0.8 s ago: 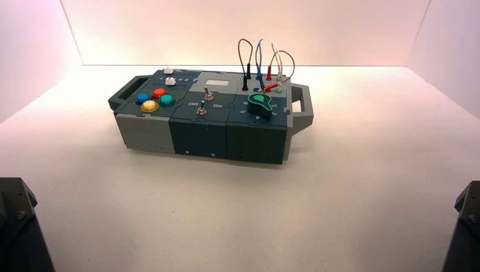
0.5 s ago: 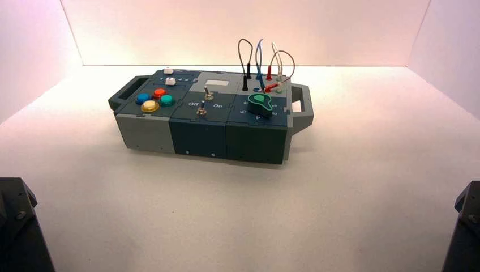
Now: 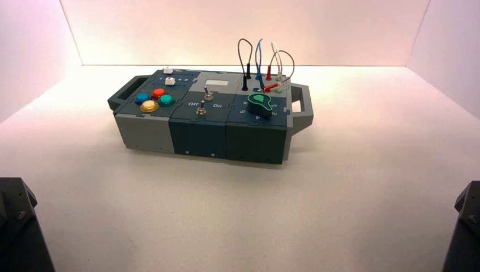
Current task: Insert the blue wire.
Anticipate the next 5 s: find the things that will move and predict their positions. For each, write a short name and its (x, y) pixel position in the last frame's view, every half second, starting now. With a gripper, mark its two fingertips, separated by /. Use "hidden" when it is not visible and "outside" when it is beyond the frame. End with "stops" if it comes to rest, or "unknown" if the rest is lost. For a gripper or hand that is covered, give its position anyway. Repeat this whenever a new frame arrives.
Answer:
robot's left gripper: outside outside outside outside outside outside outside outside outside outside (133, 2)/(133, 2)
robot's right gripper: outside outside (311, 21)/(349, 17) (270, 60)/(304, 51) (258, 71)/(290, 61) (249, 75)/(280, 65) (245, 78)/(275, 68) (256, 78)/(267, 74) (262, 75)/(262, 75) (256, 65)/(256, 64) (255, 64)/(255, 64)

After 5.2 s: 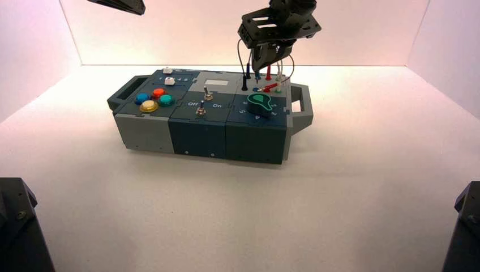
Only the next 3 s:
robot's right gripper: (255, 64)/(255, 63) (255, 63)/(255, 63) (255, 65)/(255, 65) (252, 70)/(252, 70) (254, 75)/(254, 75) (256, 81)/(256, 81) (257, 79)/(270, 75)

